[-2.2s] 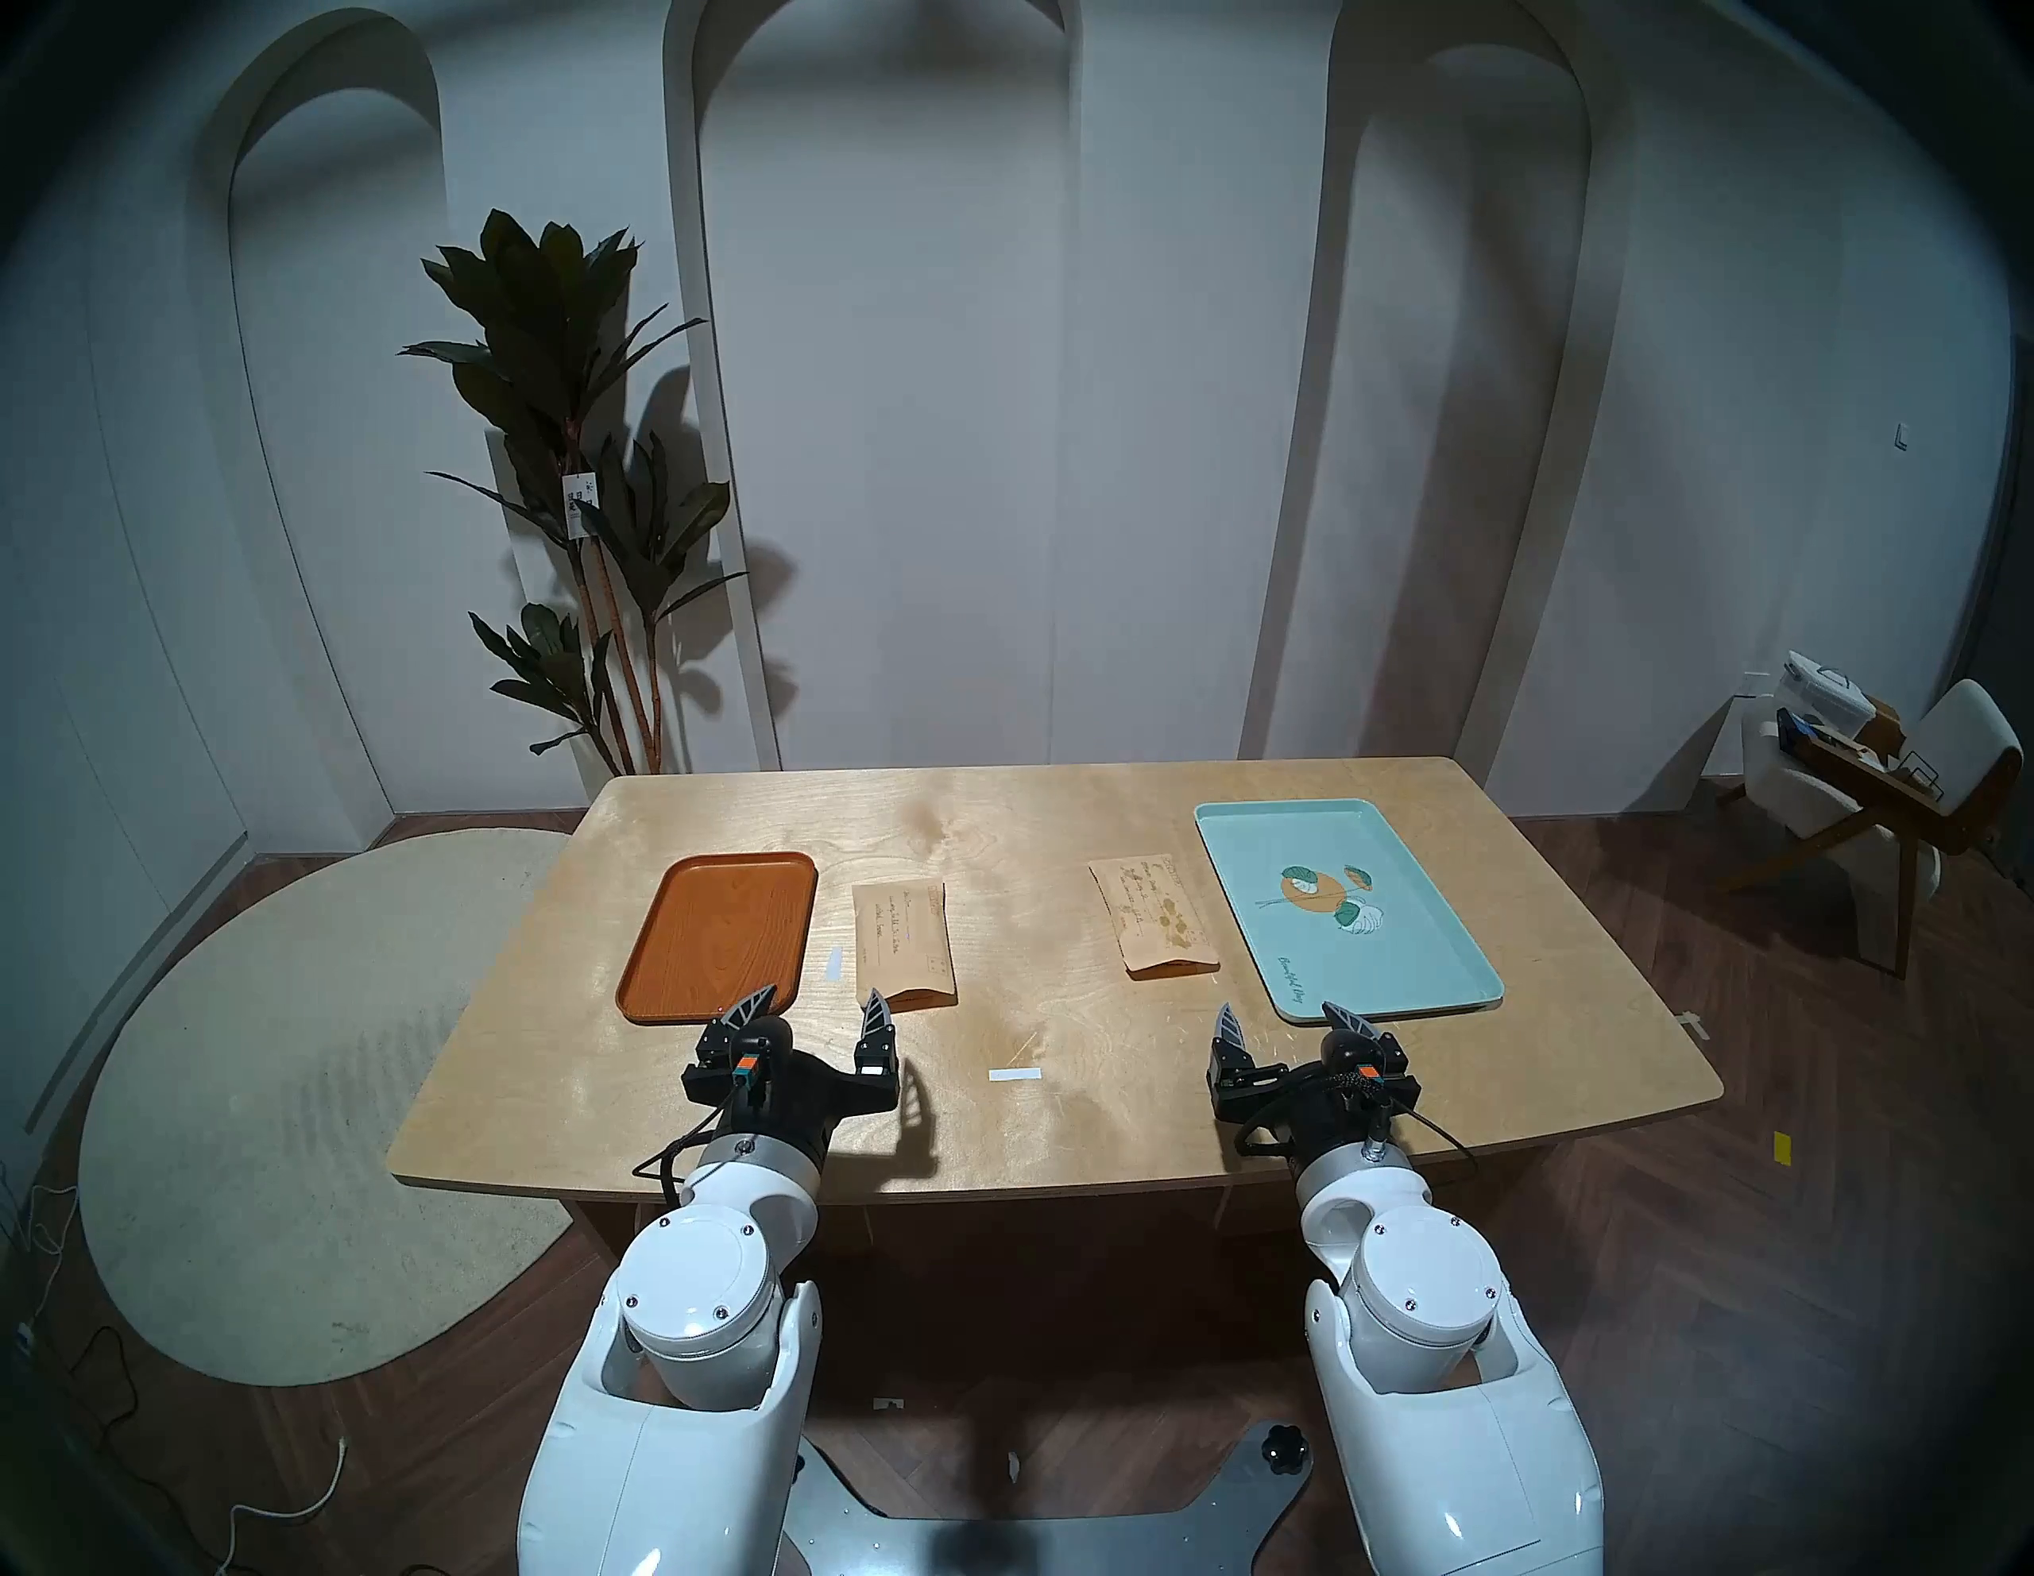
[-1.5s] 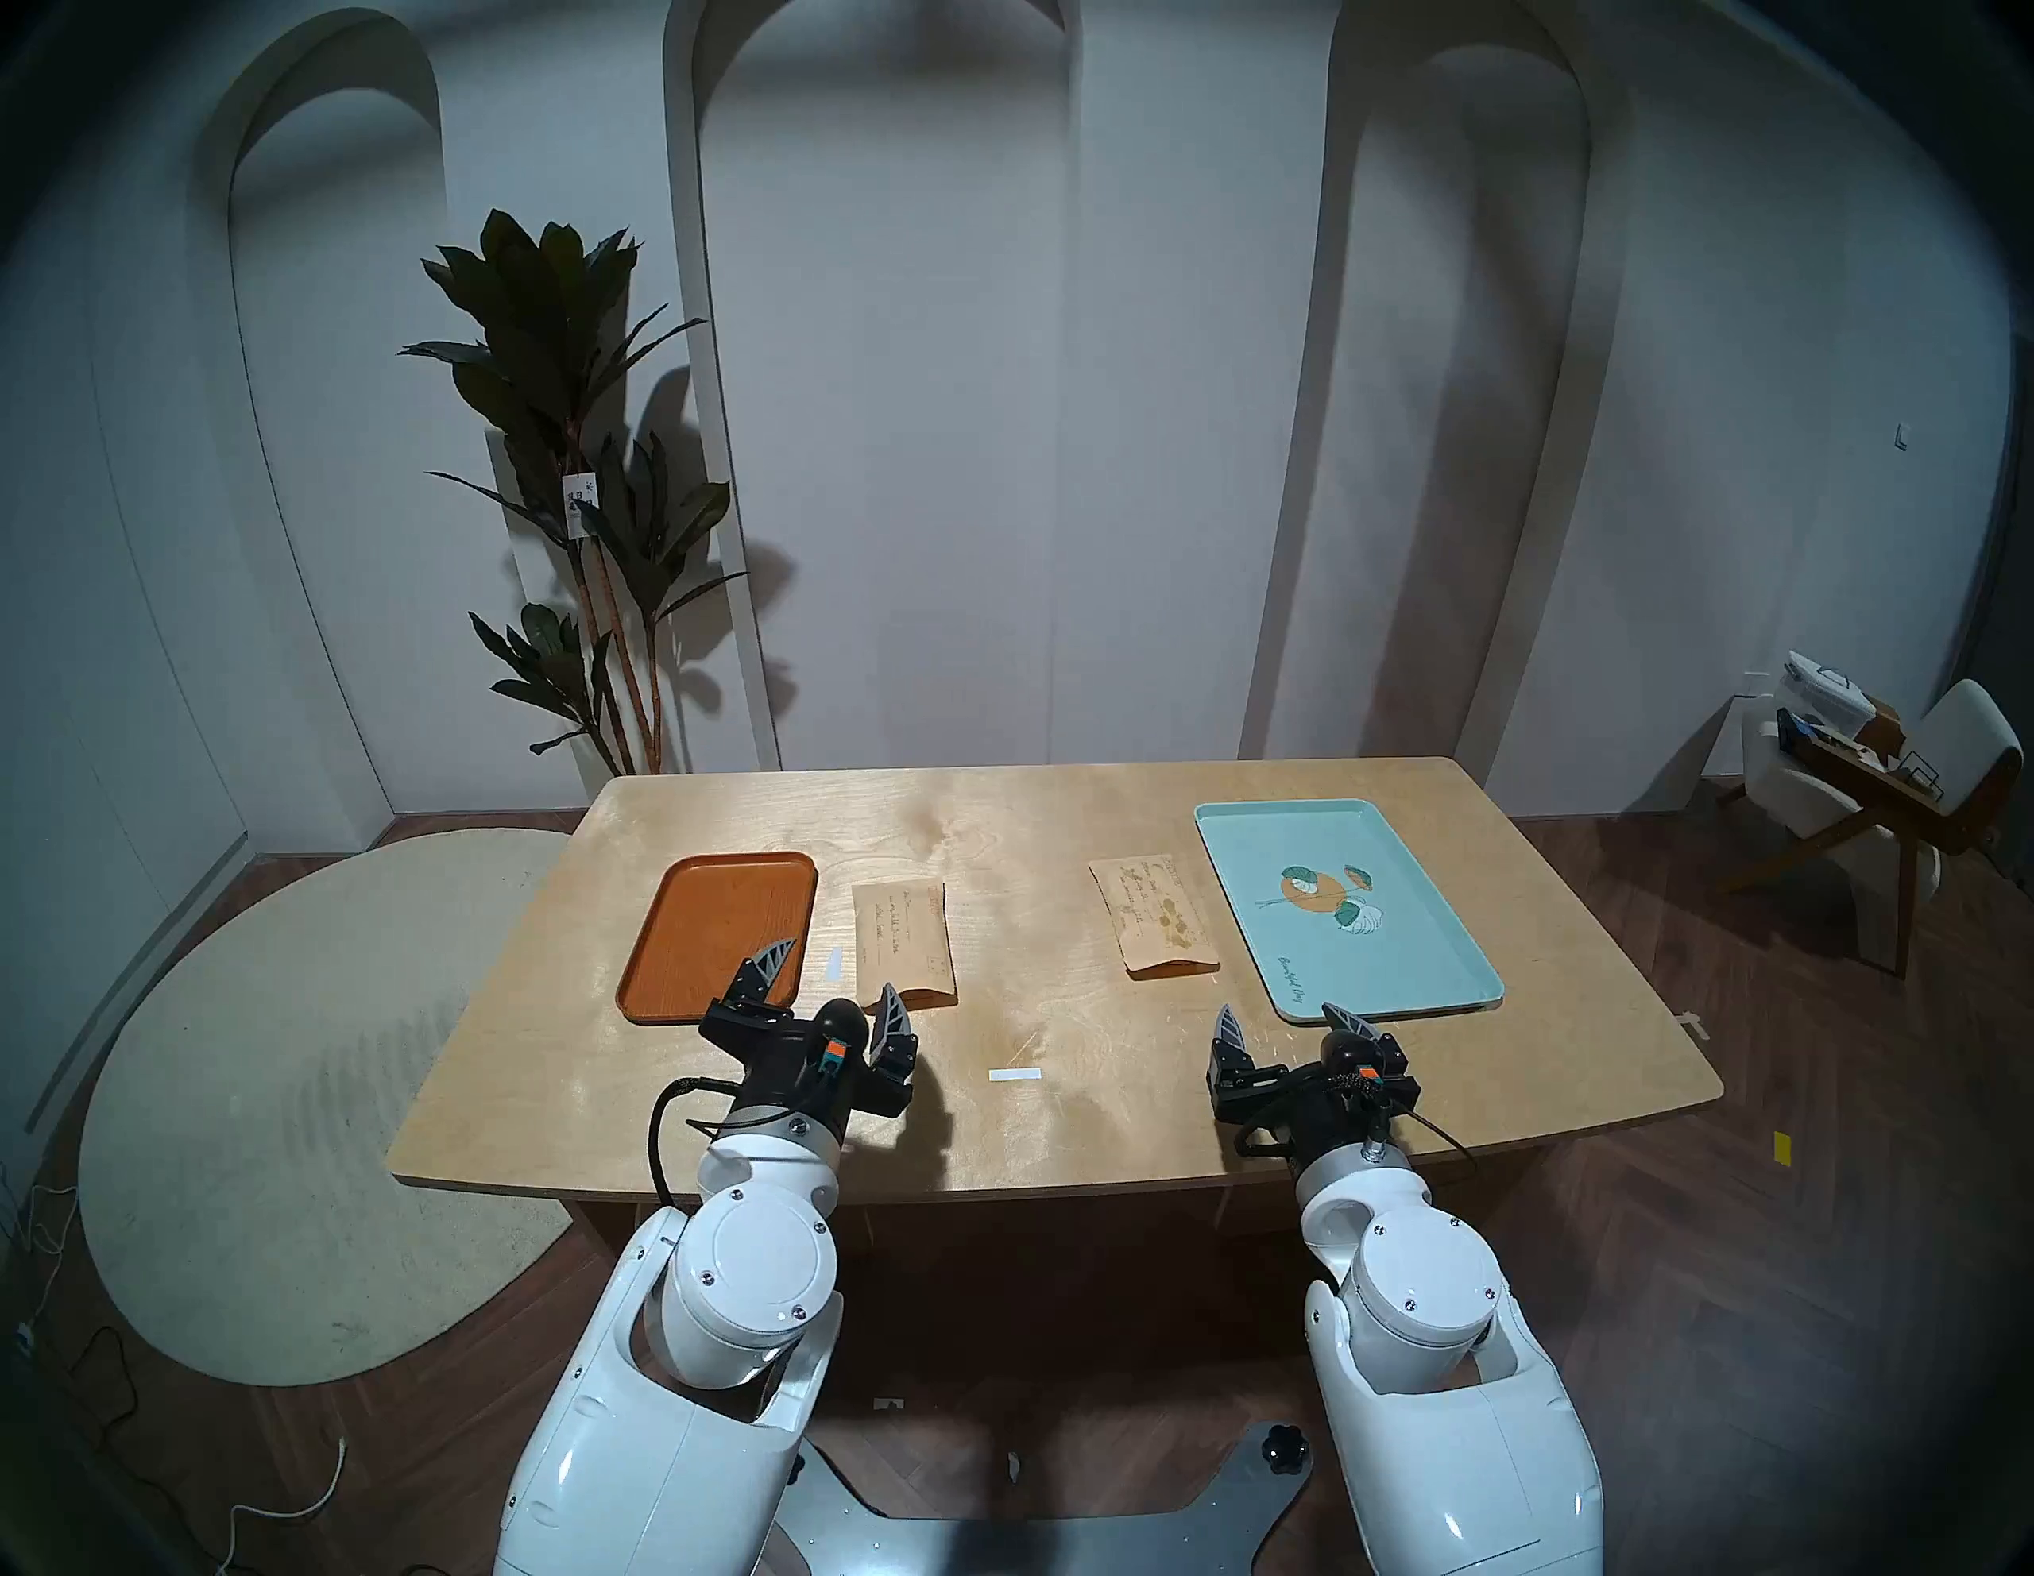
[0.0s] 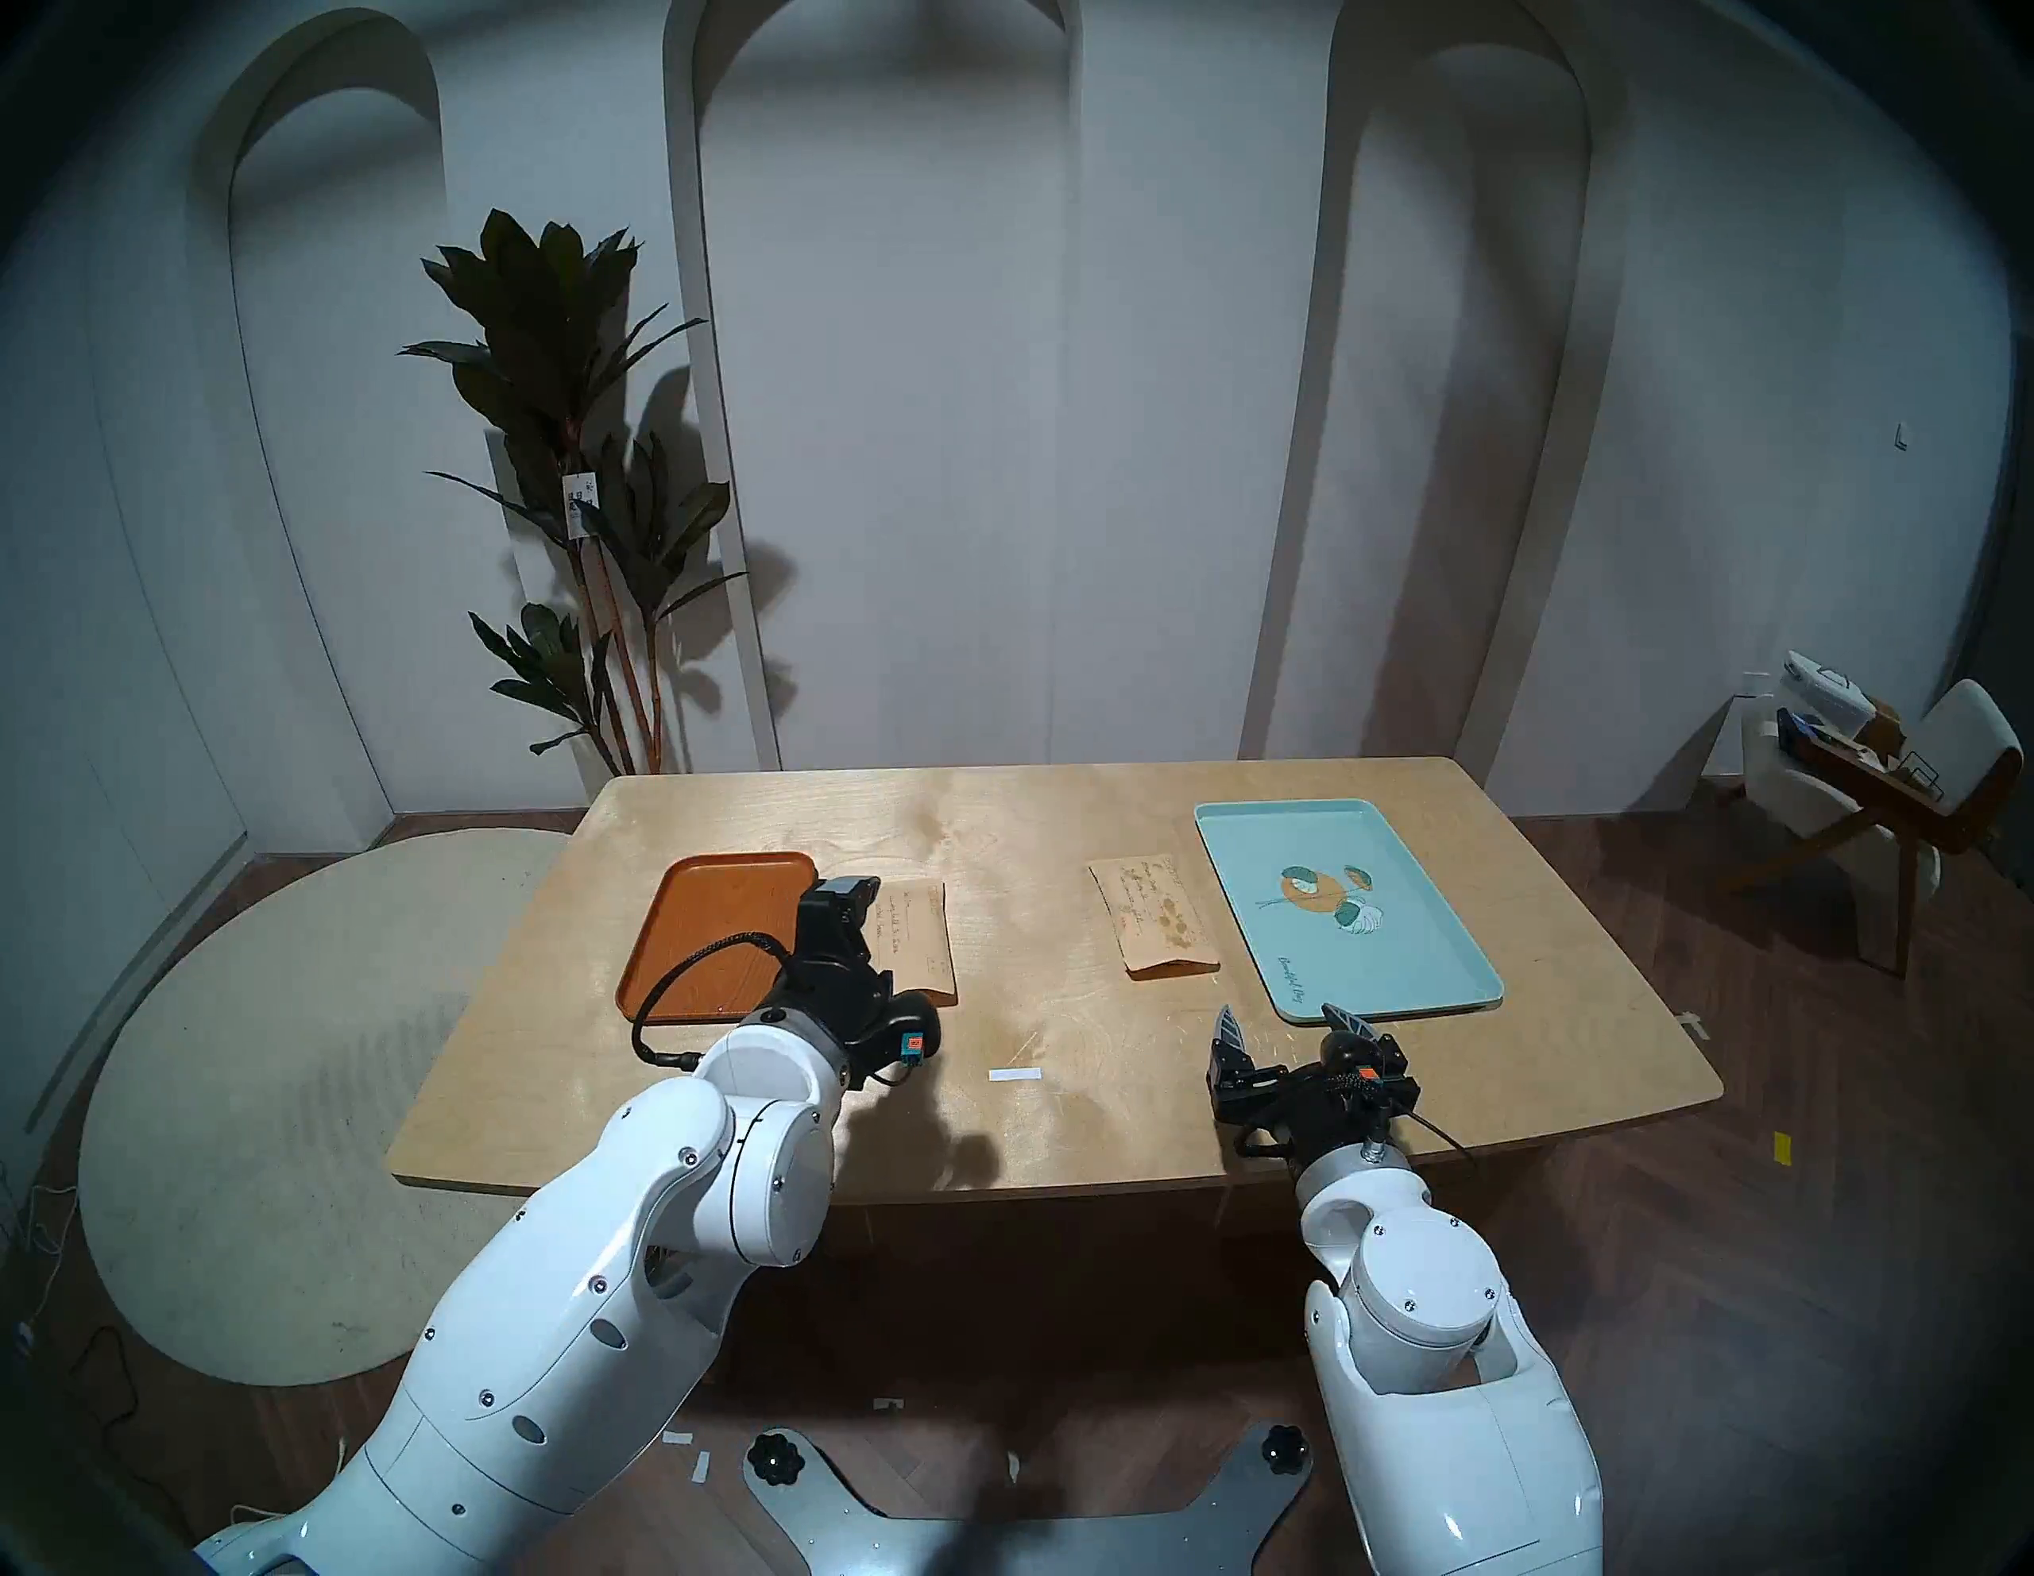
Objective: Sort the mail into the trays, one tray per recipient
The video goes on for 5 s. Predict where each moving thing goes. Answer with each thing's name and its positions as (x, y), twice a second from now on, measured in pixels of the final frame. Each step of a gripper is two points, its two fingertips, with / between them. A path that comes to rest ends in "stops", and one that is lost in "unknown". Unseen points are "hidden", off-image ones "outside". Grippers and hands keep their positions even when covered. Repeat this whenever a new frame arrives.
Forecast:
robot's left gripper: (865, 887)/(878, 974) (910, 907)/(920, 997) (918, 916)/(933, 1006) (927, 948)/(947, 1035) (943, 959)/(964, 1044) (931, 947)/(953, 1031) (912, 948)/(935, 1030) (906, 951)/(931, 1030) (893, 933)/(917, 1009) (843, 935)/(866, 1012) (839, 934)/(863, 1011)

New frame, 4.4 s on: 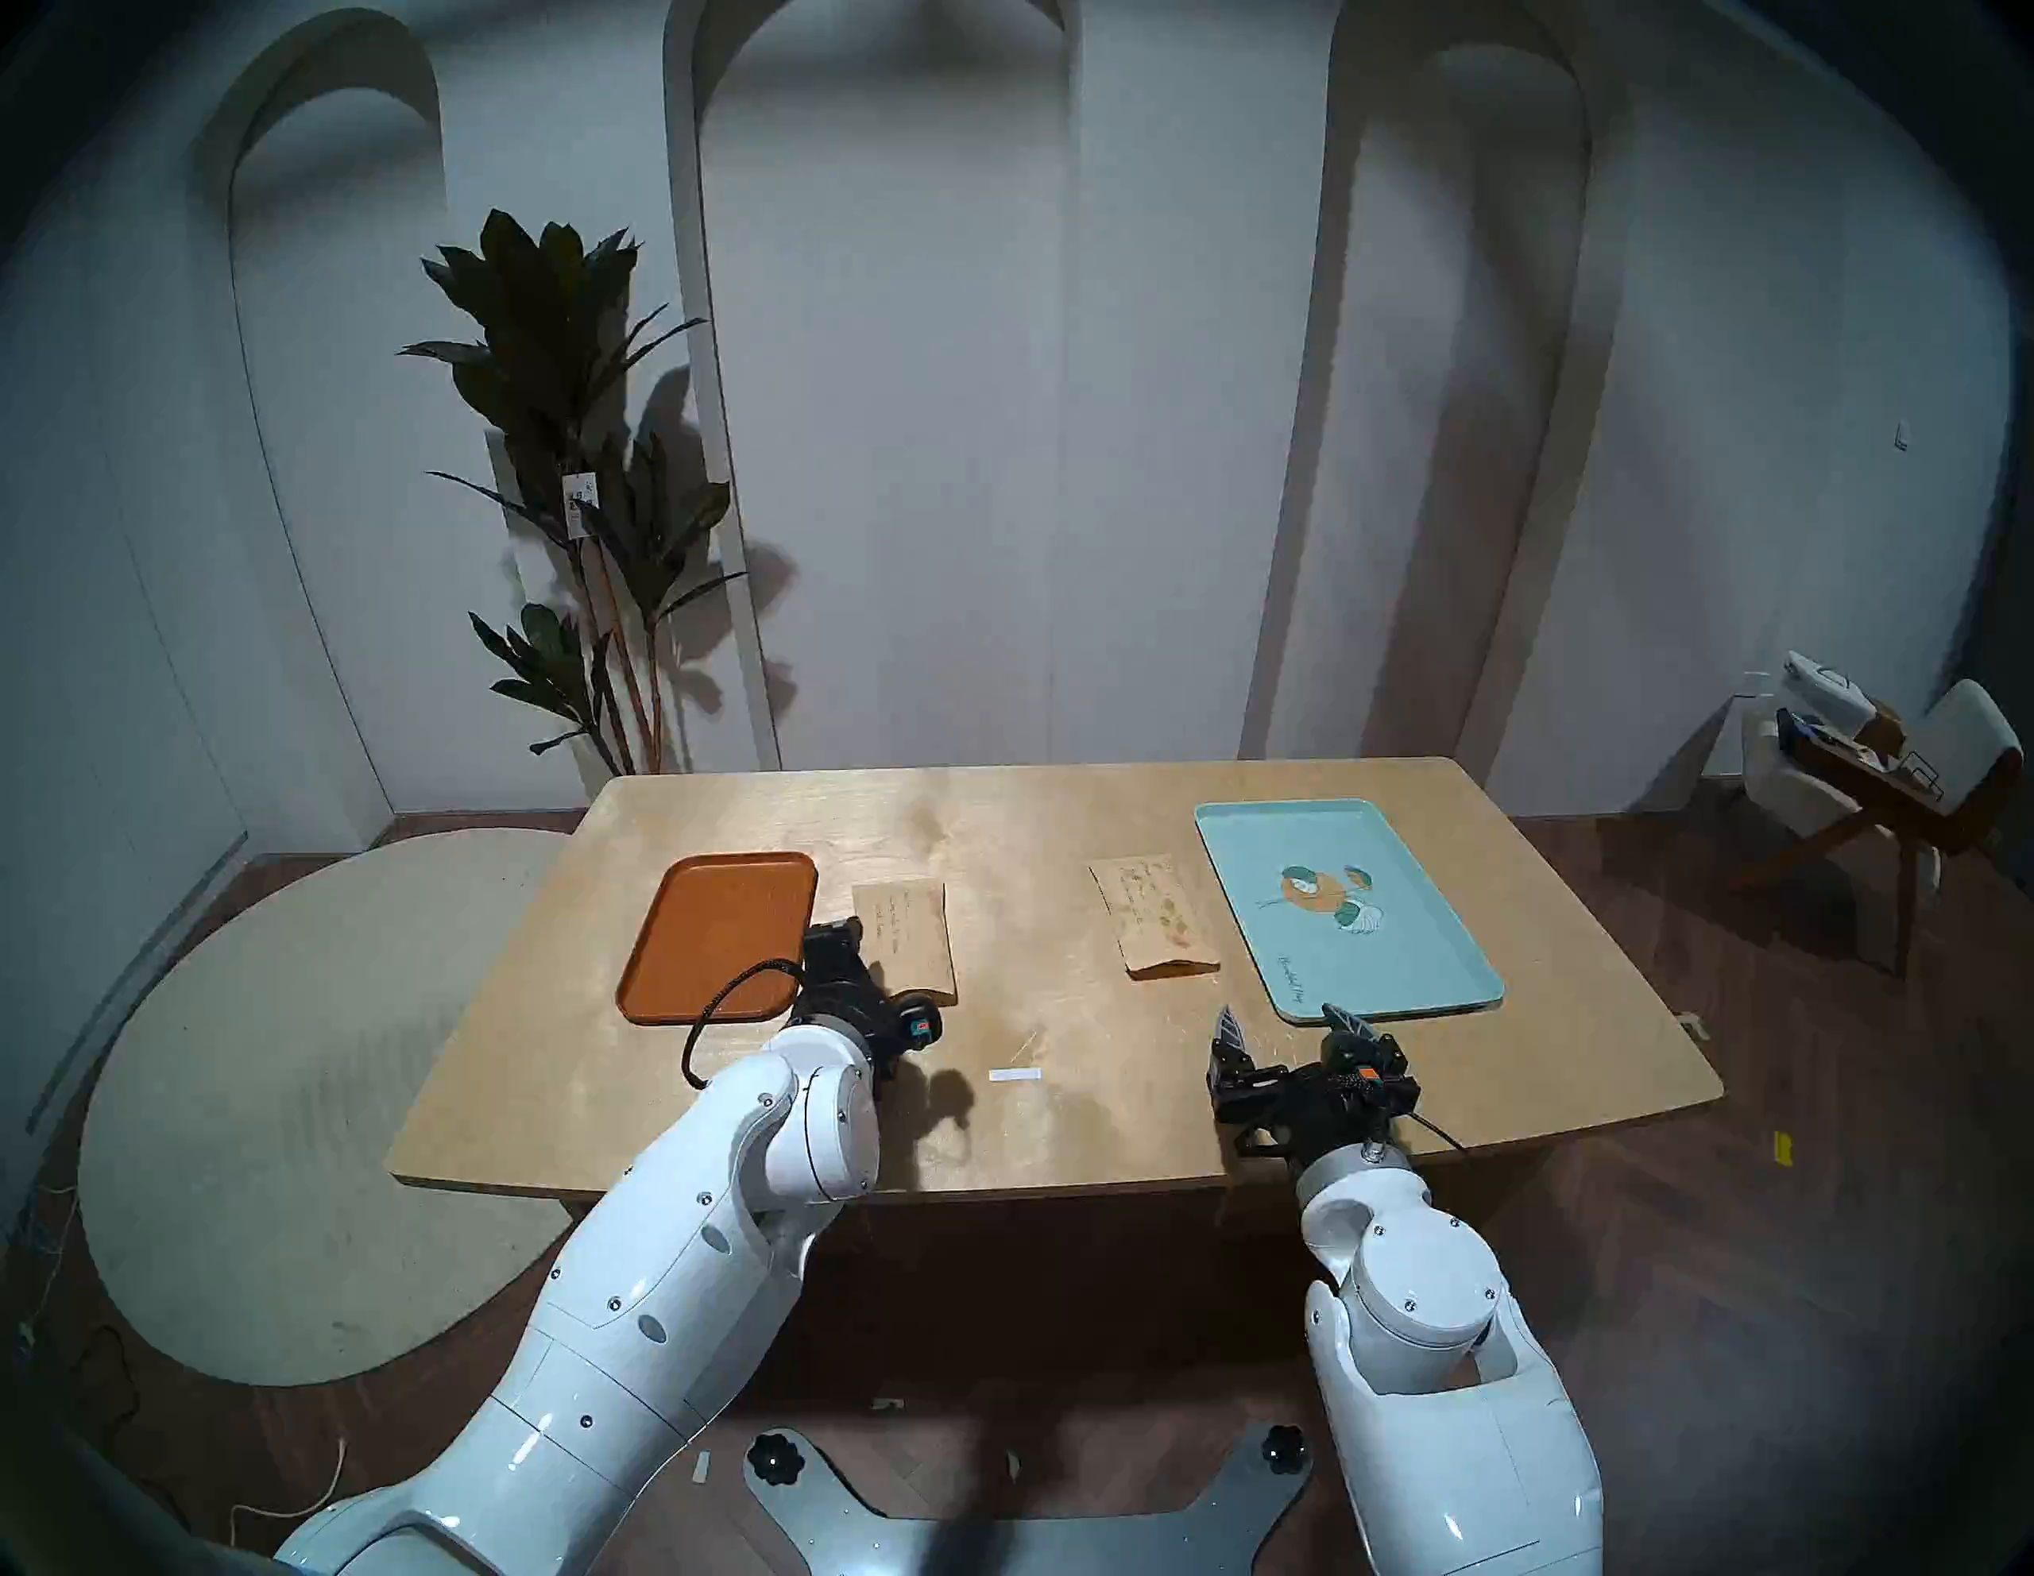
brown paper envelope: (902, 944) (902, 944) (902, 944) (902, 931) (902, 920) (899, 912) (875, 853) (835, 815) (783, 841) (731, 886) (715, 899)
robot's left gripper: (849, 934)/(872, 1011) (839, 935)/(862, 1011) (856, 937)/(878, 1014) (860, 914)/(884, 988) (859, 904)/(884, 975) (869, 928)/(870, 931) (843, 857)/(844, 859) (816, 813)/(817, 816) (748, 878)/(749, 880) (703, 902)/(704, 904) (689, 912)/(690, 914)

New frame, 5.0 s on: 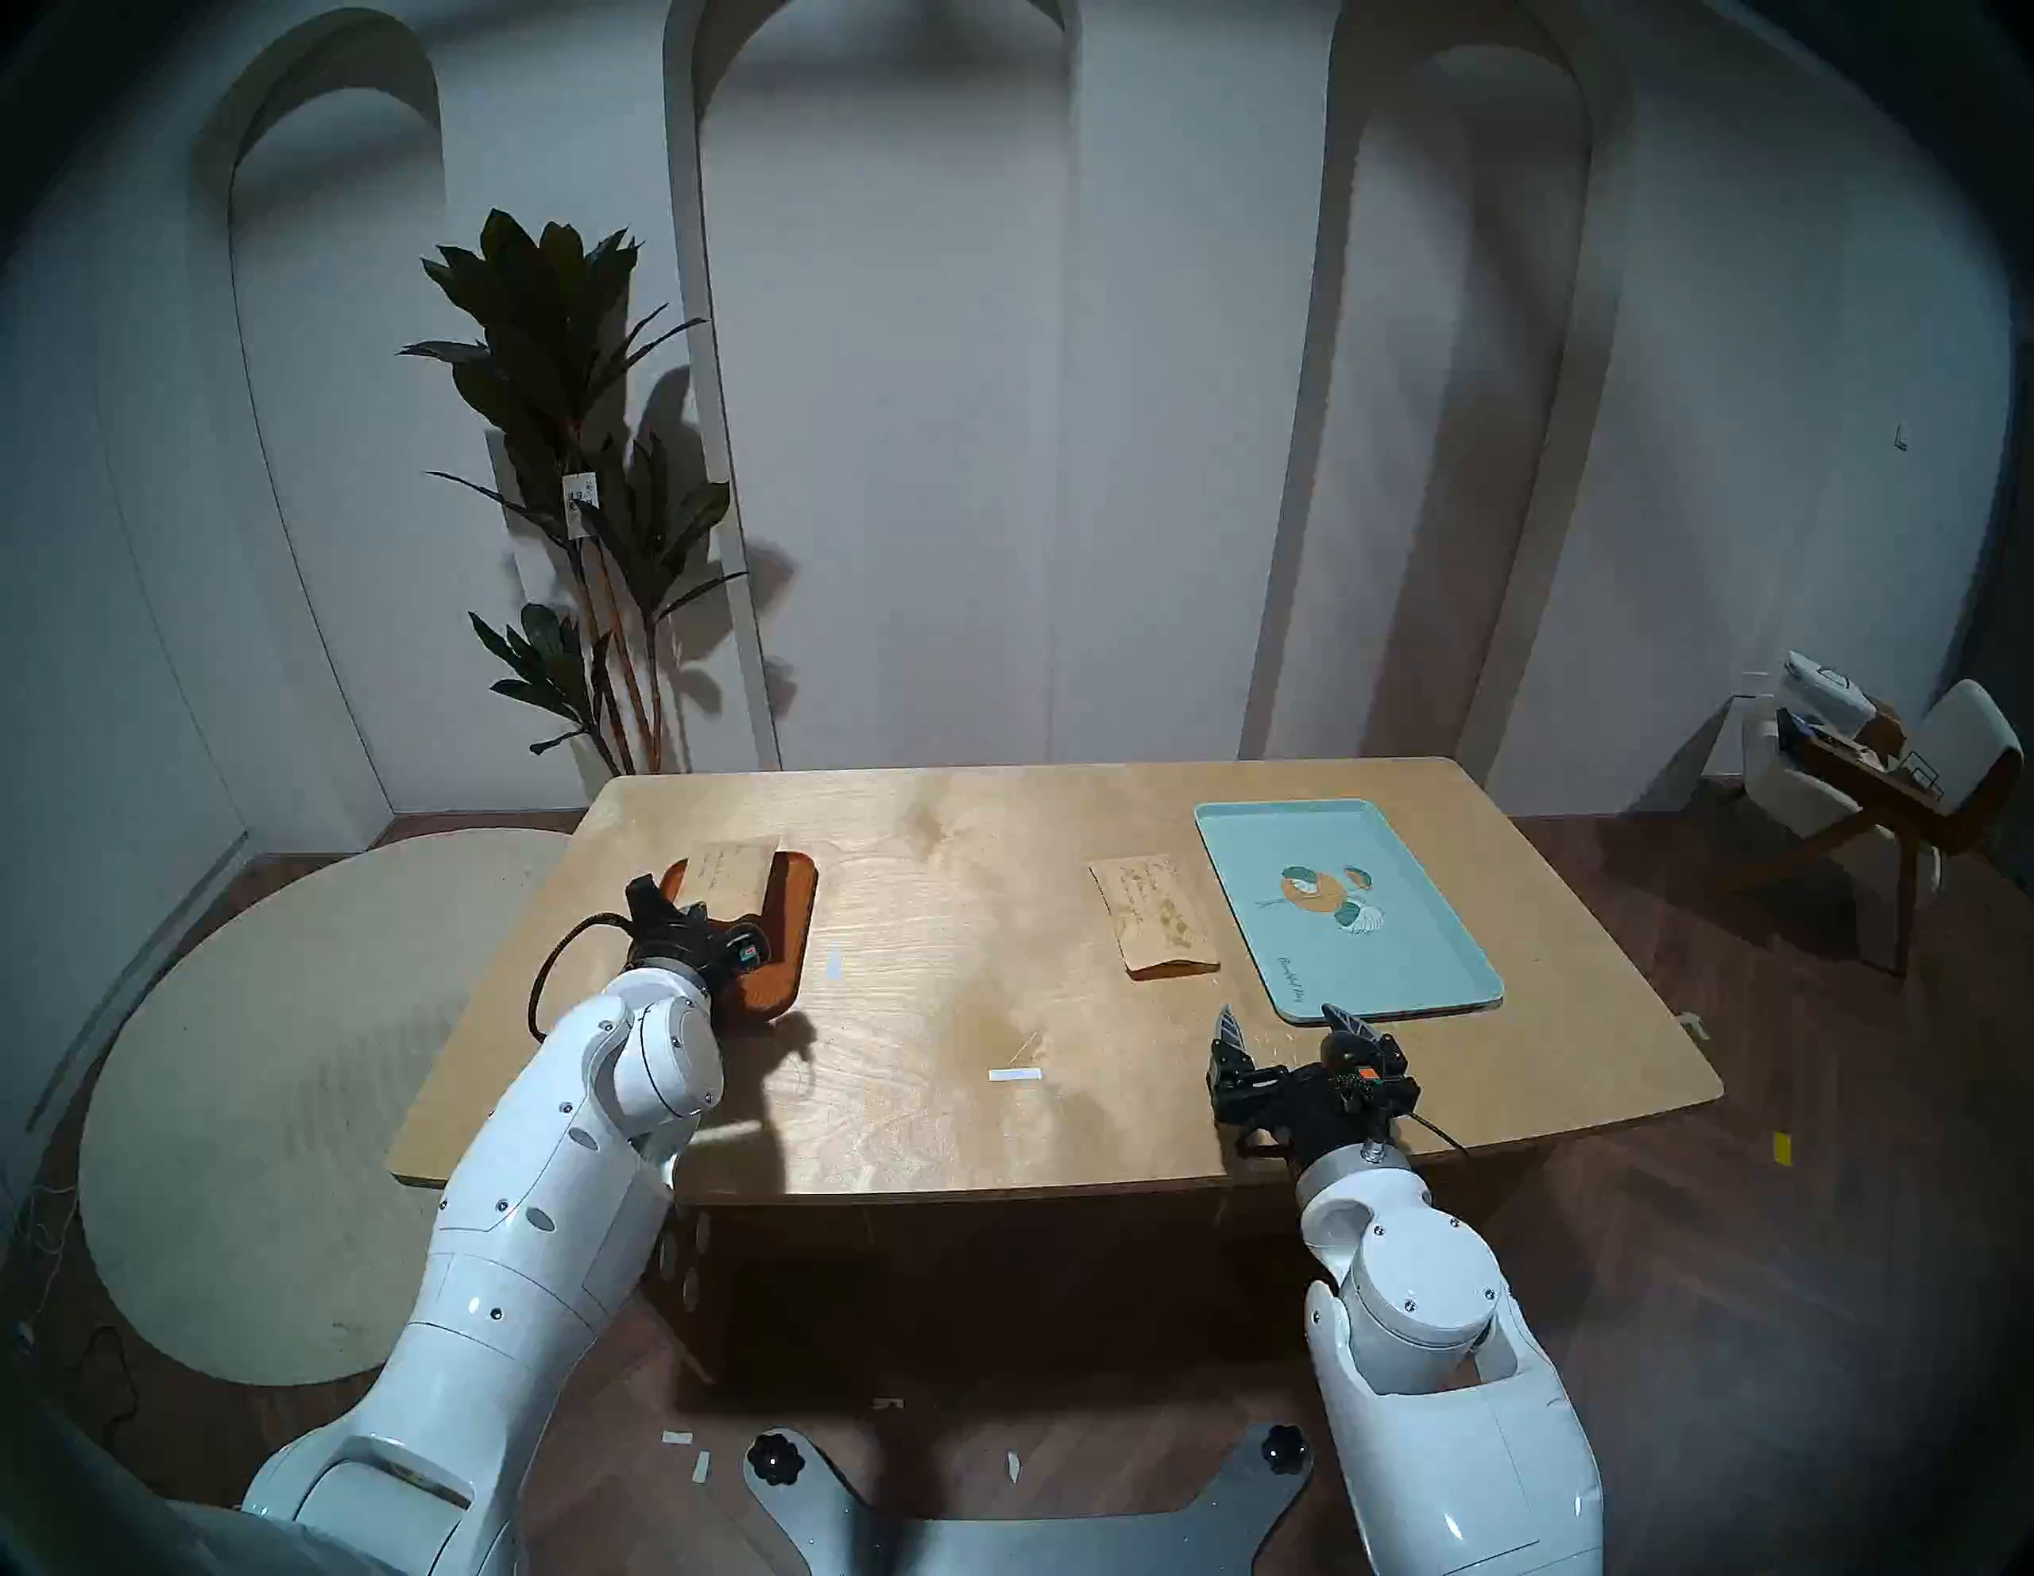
robot's left gripper: (689, 912)/(690, 914) (678, 927)/(679, 929) (679, 937)/(680, 938) (691, 915)/(721, 989) (704, 907)/(736, 989) (787, 763)/(854, 838) (785, 679)/(884, 718) (748, 682)/(853, 679) stops
robot's right gripper: (1309, 1003)/(1218, 1006) (1309, 1003)/(1218, 1006) (1310, 1003)/(1218, 1006) (1309, 1003)/(1218, 1006) (1309, 1004)/(1218, 1007) (1308, 1008)/(1217, 1012) (1307, 1008)/(1217, 1012) (1306, 1002)/(1216, 1003) (1279, 985)/(1201, 967) (1213, 1006)/(1163, 962) (1190, 982)/(1154, 927)

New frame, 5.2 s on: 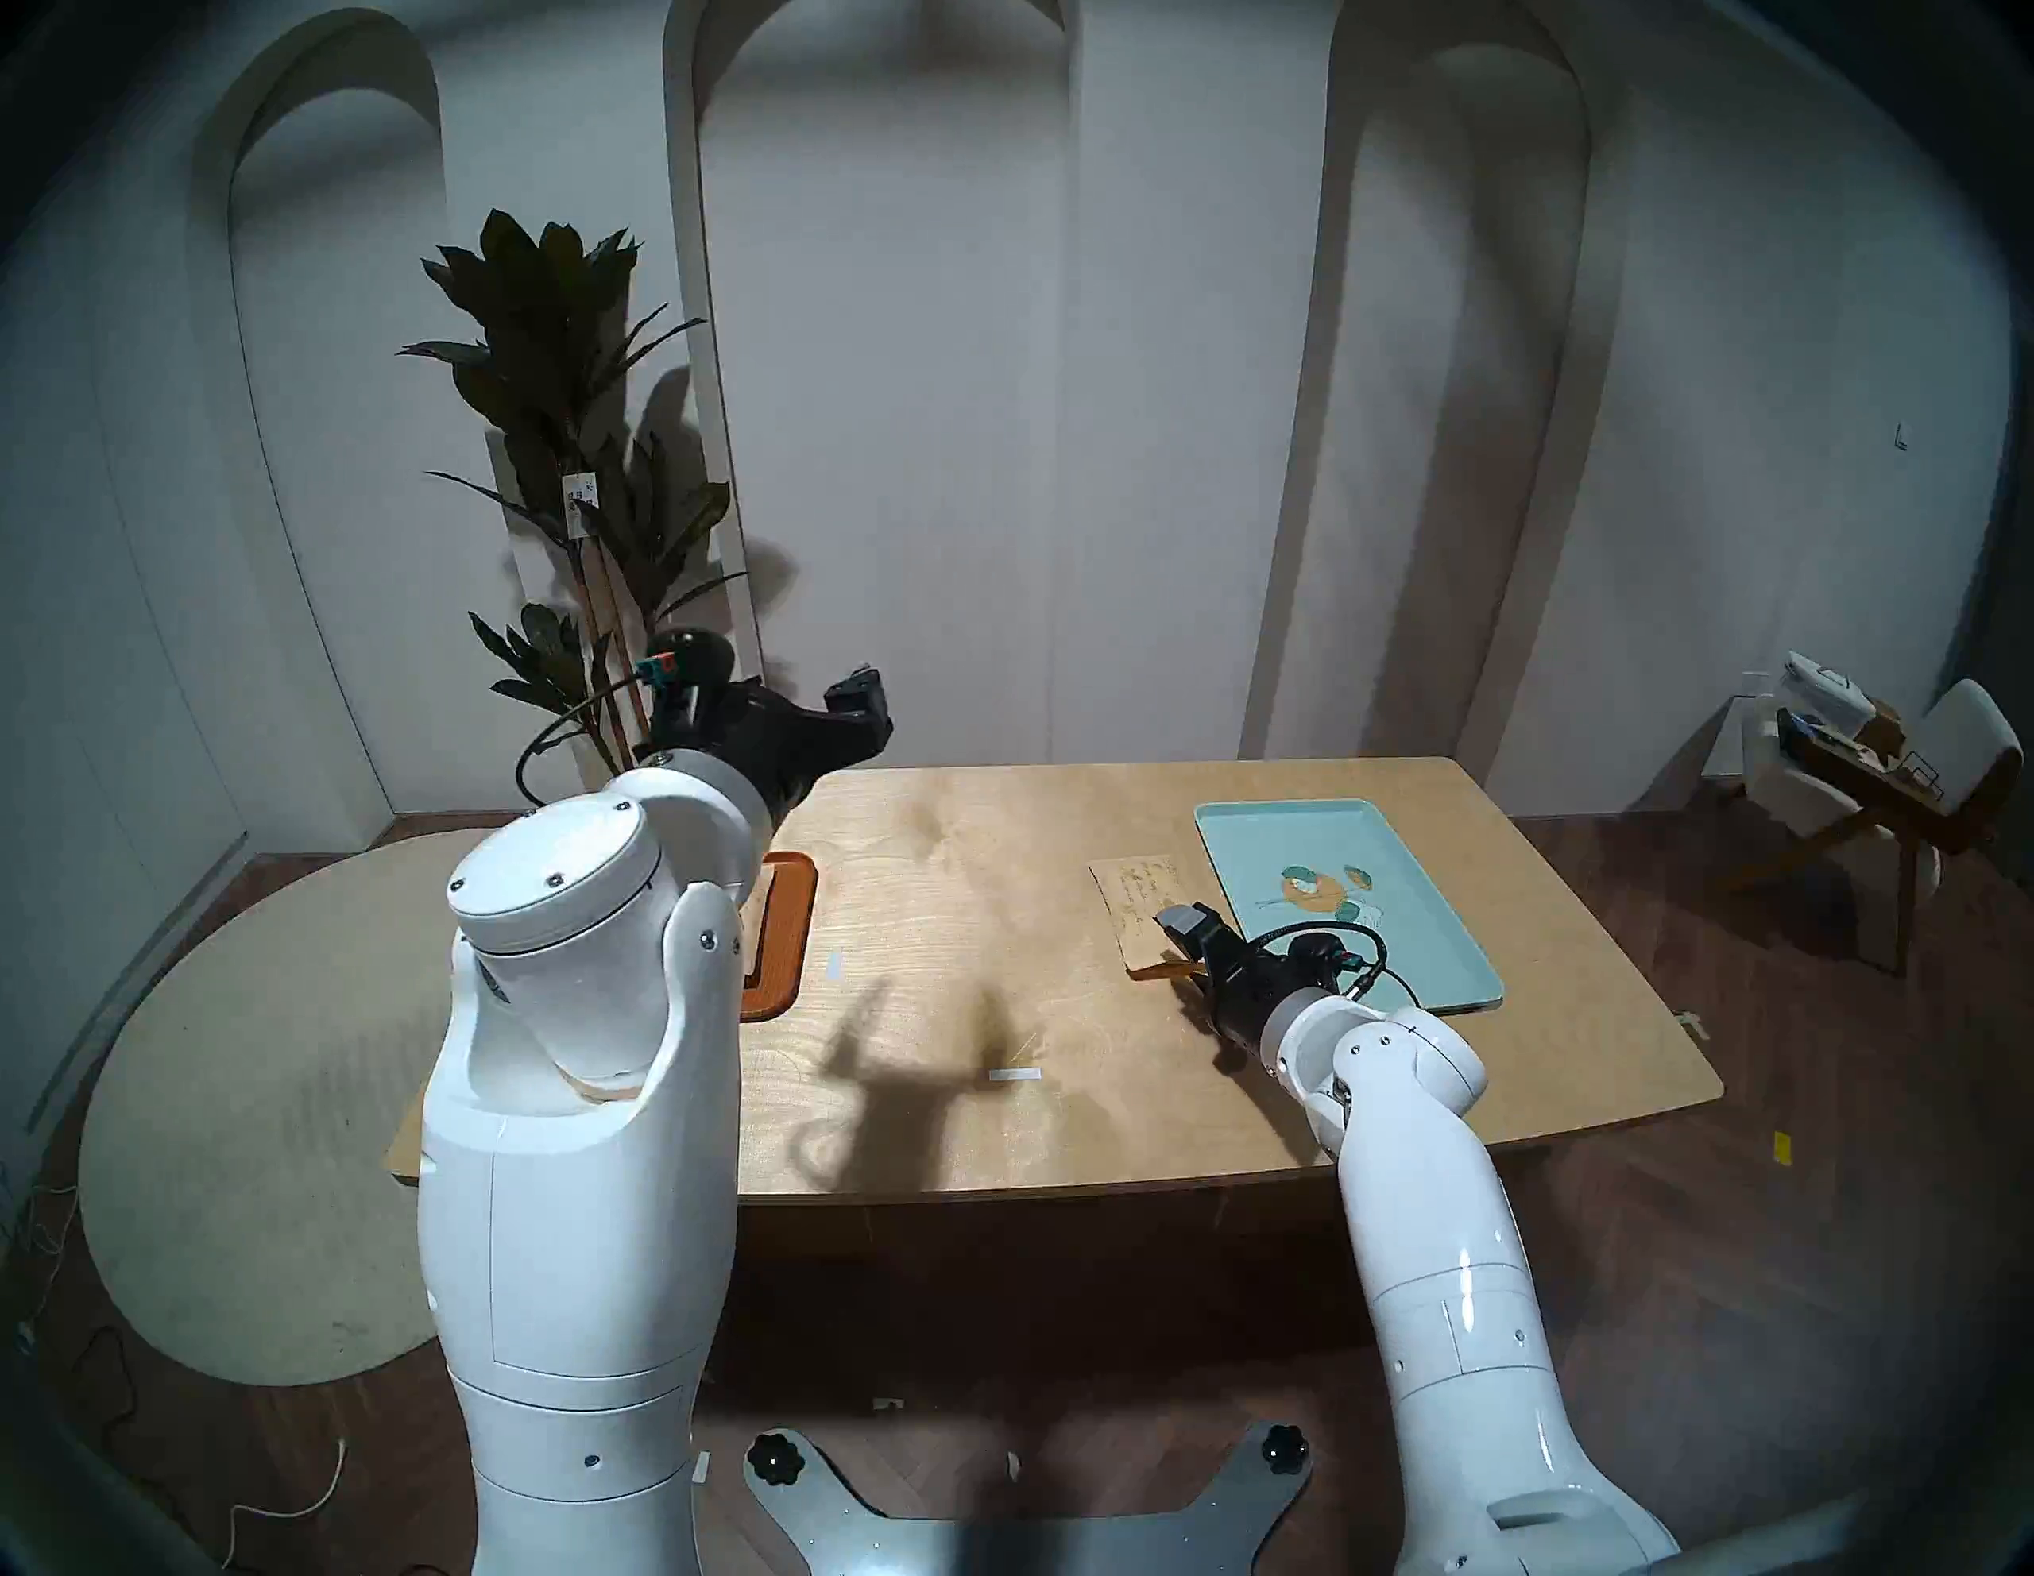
brown paper envelope: (1154, 915) (1147, 909) (1144, 899) (1165, 875) (1187, 833) (1225, 780) (1262, 749) (1316, 755) (1356, 793) (1361, 819) (1363, 853)
robot's right gripper: (1179, 972)/(1145, 915) (1155, 964)/(1124, 906) (1132, 925)/(1131, 923) (1147, 856)/(1146, 854) (1179, 796)/(1178, 794) (1214, 756)/(1212, 754) (1236, 717)/(1234, 715) (1311, 724)/(1309, 722) (1354, 764)/(1353, 762) (1360, 789)/(1359, 787) (1354, 819)/(1353, 818)

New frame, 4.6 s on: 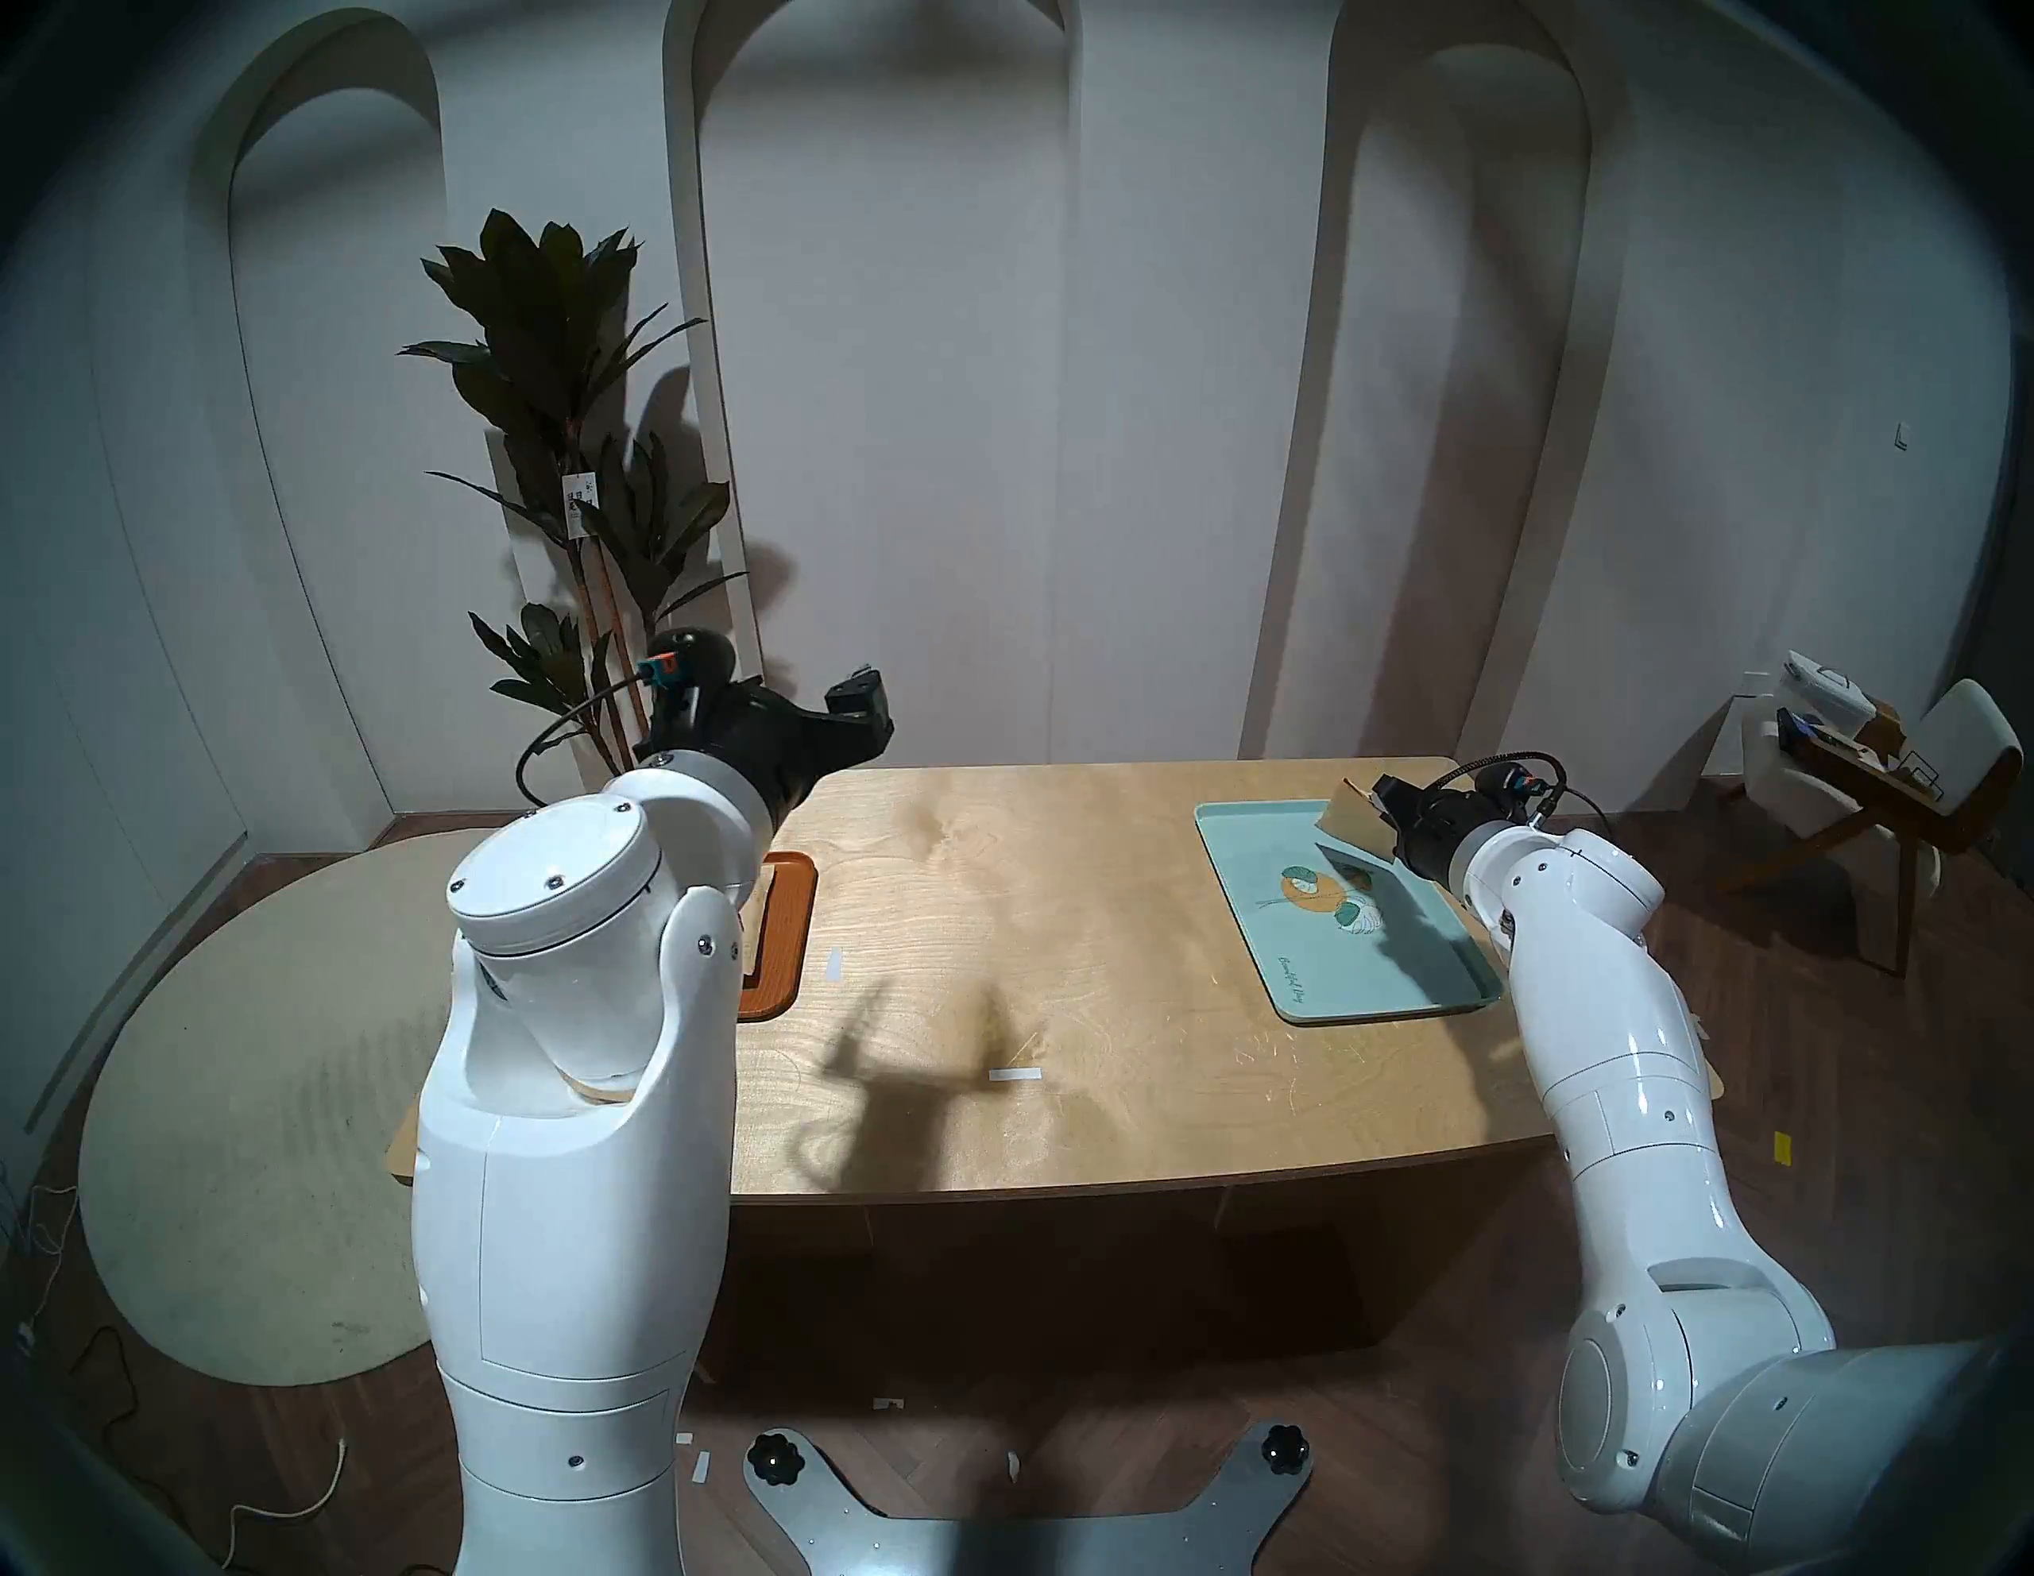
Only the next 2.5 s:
brown paper envelope: (1360, 823) (1363, 861) (1370, 883) stops
robot's right gripper: (1360, 791)/(1358, 790) (1356, 832)/(1355, 830) (1371, 876)/(1369, 875) (1361, 919)/(1305, 885) (1281, 967)/(1222, 943) (1270, 861)/(1197, 857)

